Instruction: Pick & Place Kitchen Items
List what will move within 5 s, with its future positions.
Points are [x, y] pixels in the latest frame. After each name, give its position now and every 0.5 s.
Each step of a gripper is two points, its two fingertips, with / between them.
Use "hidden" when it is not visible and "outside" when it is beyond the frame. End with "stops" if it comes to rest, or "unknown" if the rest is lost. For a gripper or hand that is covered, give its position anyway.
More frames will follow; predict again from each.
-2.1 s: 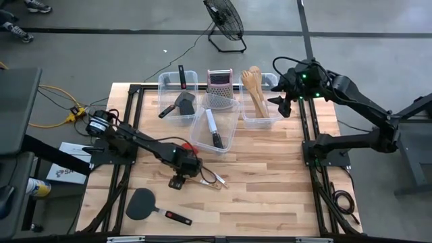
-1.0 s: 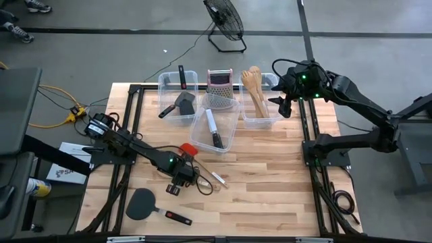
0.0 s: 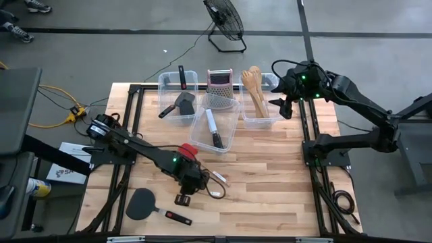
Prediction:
wooden spoon: [191, 184] [201, 158] [216, 122] [223, 101] [223, 94] [223, 87] [225, 84] [229, 84] [232, 85] stops
robot's left gripper: [196, 188]/[195, 191] [209, 161]/[208, 165] [222, 118]/[223, 122] [219, 97]/[219, 100] [219, 89]/[219, 93] [219, 82]/[218, 85] [226, 82]/[225, 84] [230, 82]/[228, 84] [232, 81]/[229, 83] [235, 83]/[233, 85] [235, 82]/[233, 84]
robot's right gripper: [269, 102]/[271, 93] [267, 110]/[267, 101] [265, 109]/[265, 100] [271, 101]/[272, 91] [268, 98]/[269, 87] [257, 101]/[258, 91] [254, 99]/[253, 93] [251, 104]/[247, 101] [247, 109]/[241, 107] stops

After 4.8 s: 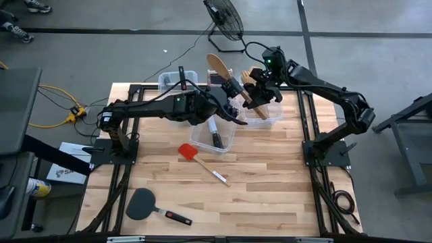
wooden spoon: [235, 85] [235, 84] [236, 82] [244, 74] [252, 67] [253, 66] [254, 68] [255, 71] [256, 79] [256, 85] [254, 89]
robot's left gripper: [235, 82]/[233, 84] [235, 82]/[233, 84] [237, 81]/[232, 86] [229, 76]/[227, 84] [217, 90]/[219, 99] [208, 97]/[211, 106] [195, 102]/[200, 109] [186, 106]/[190, 112] [187, 109]/[190, 114] [187, 108]/[190, 113] [186, 106]/[189, 110]
robot's right gripper: [248, 107]/[244, 106] [246, 107]/[244, 106] [244, 104]/[242, 103] [246, 89]/[245, 88] [255, 84]/[256, 82] [258, 86]/[260, 84] [256, 84]/[258, 82] [256, 87]/[258, 85] [259, 92]/[262, 91] [259, 100]/[262, 99] [257, 103]/[260, 102]

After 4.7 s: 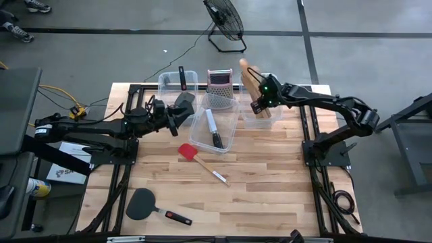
robot's left gripper: [187, 107]/[190, 112] [185, 105]/[189, 109] [185, 105]/[188, 109] [187, 108]/[190, 113] [185, 114]/[187, 120] [180, 128]/[183, 134] [179, 139]/[181, 146] [179, 149]/[178, 156] [182, 149]/[181, 157] [181, 142]/[185, 148] [178, 144]/[178, 145]
robot's right gripper: [258, 102]/[261, 100] [256, 104]/[260, 102] [254, 100]/[260, 96] [253, 99]/[257, 96] [251, 100]/[256, 96] [246, 117]/[250, 112] [244, 150]/[246, 143] [244, 160]/[247, 153] [249, 155]/[254, 149] [251, 140]/[254, 133] [262, 128]/[265, 121]

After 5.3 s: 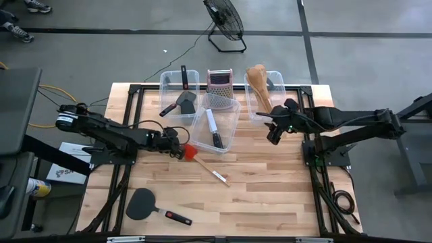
red spatula with wooden handle: [202, 163] [211, 162] [214, 161] [214, 160] [214, 160] [214, 160] [214, 160] [214, 160] [214, 160] [214, 161] [218, 164]
robot's left gripper: [179, 146]/[180, 146] [185, 154]/[185, 154] [185, 169]/[185, 169] [185, 166]/[185, 166] [182, 162]/[182, 162] [181, 158]/[184, 164] stops
robot's right gripper: [265, 123]/[269, 116] [268, 122]/[272, 115] [269, 124]/[273, 117] [270, 140]/[271, 132] [265, 154]/[263, 146] [249, 164]/[246, 153] [243, 158]/[243, 148] [243, 156]/[242, 147] [244, 159]/[242, 150] [245, 157]/[244, 153] [251, 167]/[251, 167]

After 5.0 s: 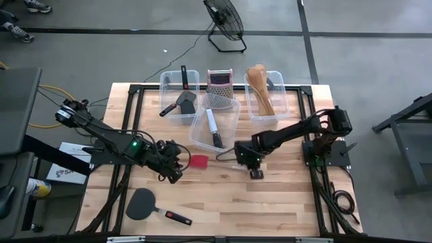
red spatula with wooden handle: [218, 164] [221, 163] [221, 163] [221, 163] [221, 163] [221, 163] [227, 169] [234, 172] [234, 167] [234, 156] [233, 136]
robot's left gripper: [180, 160]/[183, 166] [181, 161]/[184, 166] [180, 161]/[184, 167] [180, 162]/[183, 168] [180, 162]/[183, 168] [180, 162]/[183, 168] [180, 163]/[183, 169] [180, 163]/[183, 169] [183, 161]/[186, 167] [186, 144]/[189, 152] [189, 131]/[193, 139]
robot's right gripper: [251, 167]/[251, 167] [252, 169]/[252, 169] [237, 166]/[237, 163] [237, 164]/[236, 156] [243, 164]/[243, 158] [245, 164]/[245, 162] [250, 170]/[250, 168] [255, 172]/[255, 170] [255, 168]/[254, 166] [252, 160]/[252, 158] [242, 137]/[242, 135]

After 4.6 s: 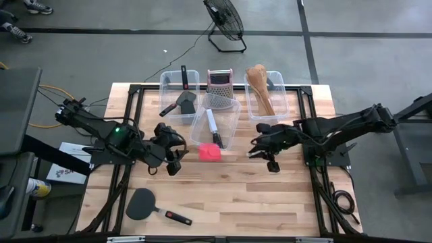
red spatula with wooden handle: [234, 153] [233, 131] [232, 110] [232, 88] [228, 89] [225, 90] [221, 87] [199, 78] [184, 73] [174, 70] [171, 77]
robot's left gripper: [186, 143]/[189, 150] [189, 126]/[194, 134] [211, 93]/[219, 107] [225, 89]/[231, 104] [227, 87]/[233, 102] [229, 91]/[231, 97] [228, 91]/[229, 94] [197, 75]/[200, 77] [182, 71]/[186, 73] [174, 71]/[177, 72] [171, 80]/[173, 81]
robot's right gripper: [251, 158]/[250, 155] [241, 134]/[241, 131] [240, 117]/[240, 115] [236, 107]/[235, 105] [231, 110]/[230, 108] [230, 111]/[230, 109] [232, 116]/[230, 109] [239, 110]/[236, 101] [237, 101]/[238, 93] [237, 97]/[240, 89] [238, 95]/[241, 87]

